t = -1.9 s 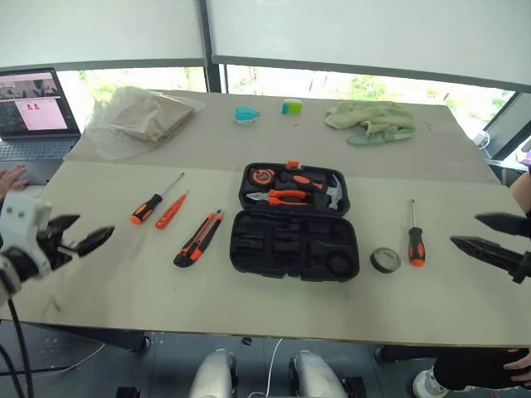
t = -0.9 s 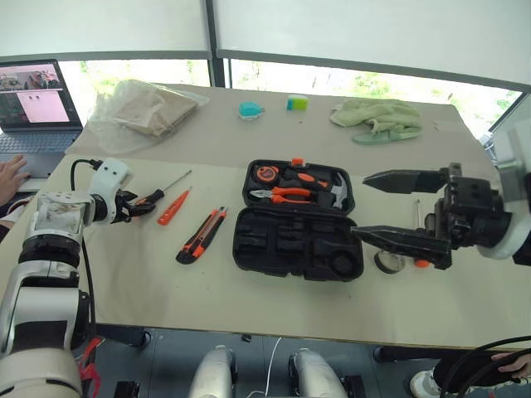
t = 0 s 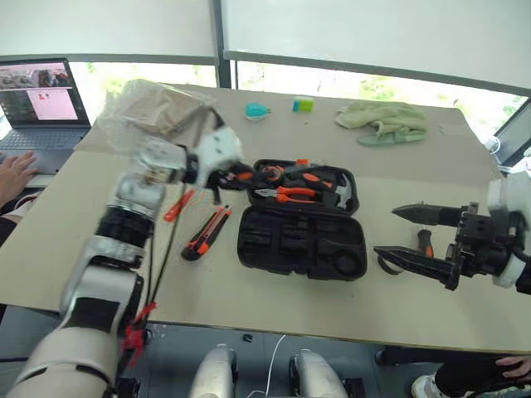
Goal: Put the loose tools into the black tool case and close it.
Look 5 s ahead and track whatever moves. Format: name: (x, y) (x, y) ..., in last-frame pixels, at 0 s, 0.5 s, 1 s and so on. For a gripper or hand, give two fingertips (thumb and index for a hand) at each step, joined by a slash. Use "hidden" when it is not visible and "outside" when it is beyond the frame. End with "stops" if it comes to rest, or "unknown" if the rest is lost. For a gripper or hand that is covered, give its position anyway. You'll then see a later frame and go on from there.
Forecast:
black and orange screwdriver: (265, 173) (288, 210) (290, 215) (286, 215) (283, 215) (283, 215) (284, 217) (281, 217) stops
left gripper: (259, 182)/(256, 171) (280, 215)/(279, 205) (282, 220)/(282, 210) (288, 212)/(286, 205) (289, 210)/(288, 203) (284, 216)/(284, 210) (285, 220)/(285, 214) (277, 199)/(277, 176) (274, 206)/(277, 173) stops
right gripper: (373, 249)/(392, 211) (382, 249)/(407, 216) (385, 246)/(412, 214) (383, 245)/(411, 213) (381, 247)/(408, 216) (381, 254)/(406, 222) (382, 258)/(406, 226) (434, 282)/(470, 267) (443, 271)/(481, 264) (416, 248)/(449, 249) (419, 244)/(435, 243)

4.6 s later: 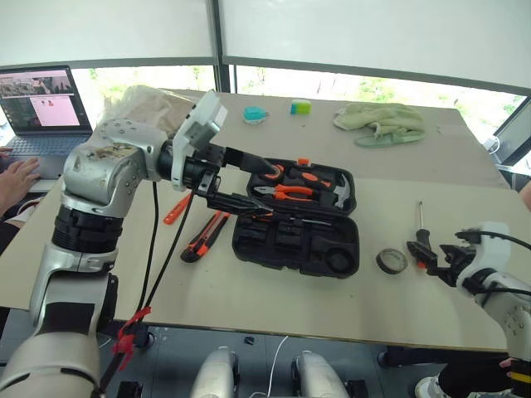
black and orange screwdriver: (423, 242) (426, 236) (388, 191) (318, 228) stops
orange voltage tester pen: (178, 208) (176, 209) (168, 212) (178, 206) (176, 207) (175, 208) (174, 208) (173, 208) hidden hidden (173, 206)
roll of black tape: (392, 260) (388, 260) (382, 255) (392, 260) stops
left gripper: (273, 211)/(278, 172) (275, 208)/(277, 169) (251, 231)/(253, 194) (240, 244)/(245, 203) (242, 245)/(247, 205) (243, 242)/(248, 201) (244, 238)/(248, 198) (243, 237)/(242, 199) (223, 228)/(213, 197) (204, 217)/(190, 193) (186, 207)/(166, 189)
right gripper: (407, 243)/(440, 246) (421, 245)/(434, 242) (388, 206)/(404, 197) (326, 237)/(329, 221) (327, 235)/(330, 220) (316, 232)/(320, 221) (306, 229)/(311, 222) (303, 211)/(309, 202) (316, 209)/(323, 190) (320, 231)/(329, 199) (324, 254)/(336, 207)
hand on the left: (39, 176)/(38, 163) (35, 177)/(33, 166) (23, 184)/(23, 172) (32, 172)/(30, 163) (30, 175)/(27, 165) (30, 176)/(28, 165) (31, 176)/(29, 165) (31, 177)/(30, 164) (29, 176)/(28, 163) (28, 175)/(27, 161) (27, 173)/(26, 159)
hand on the right: (500, 364)/(508, 374) outside (493, 351)/(501, 362) outside outside outside outside outside outside outside (509, 366)/(514, 376)

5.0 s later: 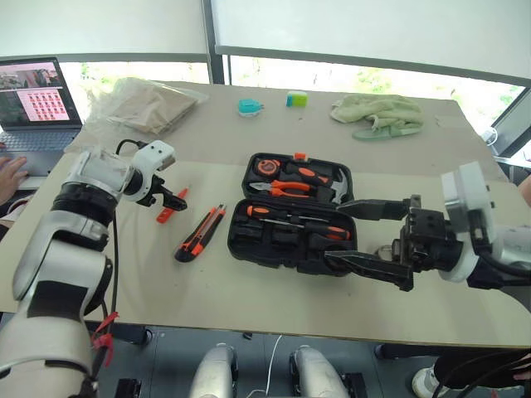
orange voltage tester pen: (173, 206) (171, 206) (192, 185) (267, 213) (271, 228) (271, 227) stops
left gripper: (186, 207)/(166, 189) (179, 205)/(170, 200) (197, 187)/(188, 179) (265, 217)/(264, 209) (267, 233)/(266, 224) (263, 234)/(264, 220) (270, 204)/(270, 195) (272, 217)/(270, 211) (269, 224)/(268, 218) stops
right gripper: (324, 254)/(336, 207) (327, 240)/(346, 196) (341, 256)/(360, 218) (344, 269)/(363, 233) (341, 265)/(364, 231) (341, 258)/(366, 224) (338, 260)/(362, 225) (340, 256)/(363, 223) (342, 252)/(365, 220) (338, 252)/(361, 220) (335, 251)/(357, 219)

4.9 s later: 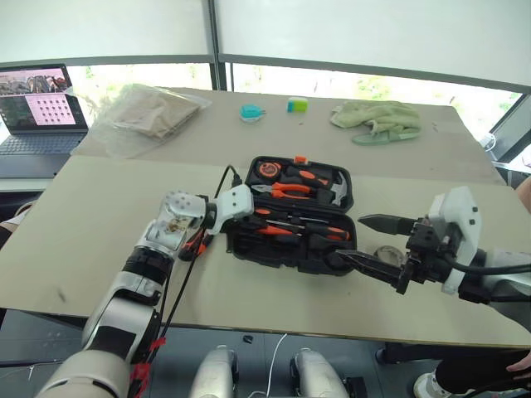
orange and black utility knife: (202, 235) (204, 235) (207, 234) (207, 233) (205, 235) (210, 235) (216, 199) (289, 240) (282, 250) stops
left gripper: (267, 226)/(266, 221) (268, 227)/(267, 221) (212, 237)/(201, 220) (183, 236)/(161, 213) (207, 258)/(187, 240) (212, 248)/(199, 236) (211, 211)/(201, 199) (266, 247)/(265, 232) (264, 254)/(264, 236) (272, 248)/(268, 225) (273, 240)/(271, 232)
right gripper: (335, 251)/(358, 219) (334, 251)/(357, 220) (329, 255)/(347, 221) (326, 259)/(339, 222) (322, 269)/(334, 230) (321, 267)/(335, 228) (332, 267)/(348, 229) (338, 270)/(358, 234) (339, 269)/(362, 233) stops

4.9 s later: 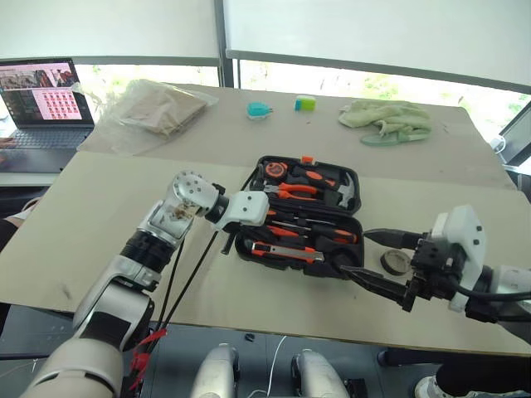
roll of black tape: (396, 262) (396, 262) (396, 263) (392, 260) (387, 258) (400, 258) (384, 254) (359, 253) (345, 259) stops
left gripper: (273, 240)/(270, 231) (273, 242)/(271, 234) (274, 245)/(272, 237) (261, 241)/(263, 220) (241, 253)/(249, 209) (250, 255)/(258, 211) (251, 254)/(260, 210) (251, 255)/(259, 210) (250, 252)/(258, 209) (234, 233)/(234, 209) (234, 223)/(231, 214)
right gripper: (339, 267)/(363, 233) (340, 266)/(363, 233) (341, 265)/(363, 233) (384, 283)/(410, 254) (438, 302)/(466, 278) (391, 276)/(413, 261) (367, 265)/(379, 255) (346, 265)/(353, 252) (335, 275)/(343, 249) (371, 263)/(379, 246) (376, 246)/(381, 240)
hand on the right: outside outside (507, 375)/(513, 386) outside outside (518, 377)/(526, 386) (500, 370)/(510, 377) outside (503, 126)/(509, 134) outside outside

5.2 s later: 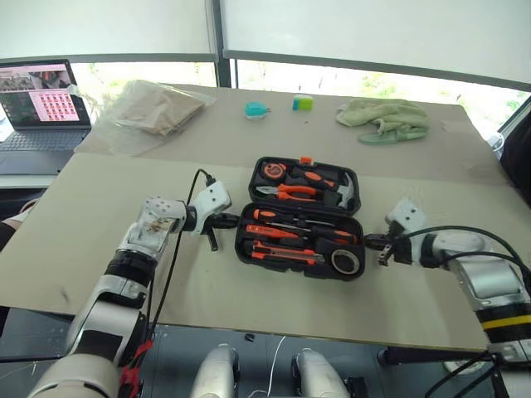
black tool case: (301, 220) (298, 248) (295, 259) (295, 262) (295, 256) (296, 249) (307, 226) (303, 255) (299, 265) (302, 262) (304, 248)
black and orange screwdriver: (284, 218) (279, 245) (276, 256) (276, 260) (276, 257) (276, 252) (282, 238) (280, 240) hidden hidden hidden
black and orange screwdriver: (325, 233) (324, 262) (321, 274) (322, 277) (321, 273) (322, 268) (329, 252) (324, 258) hidden hidden hidden
orange voltage tester pen: (273, 231) (267, 262) (264, 274) (264, 279) (264, 276) (265, 272) (273, 255) (269, 256) hidden hidden hidden
orange and black utility knife: (283, 253) (278, 287) (275, 300) (275, 306) (275, 302) (276, 296) (285, 279) (279, 280) hidden hidden hidden
roll of black tape: (345, 262) (347, 297) (346, 310) (346, 313) (346, 309) (347, 303) (353, 284) (346, 289) hidden hidden hidden
left gripper: (241, 223)/(240, 217) (229, 259)/(228, 252) (235, 247)/(234, 241) (247, 224)/(246, 219) (244, 220)/(244, 215) (241, 216)/(241, 211) (247, 204)/(246, 197) (234, 228)/(224, 212) (230, 231)/(215, 201) (261, 219)/(259, 214) (261, 219)/(258, 215)
right gripper: (363, 243)/(365, 237) (366, 280)/(367, 274) (363, 263)/(365, 257) (361, 228)/(363, 224) (355, 226)/(357, 221) (352, 226)/(353, 220) (365, 216)/(368, 210) (367, 264)/(379, 251) (371, 357)/(373, 331) (342, 311)/(346, 306) (348, 269)/(352, 265)

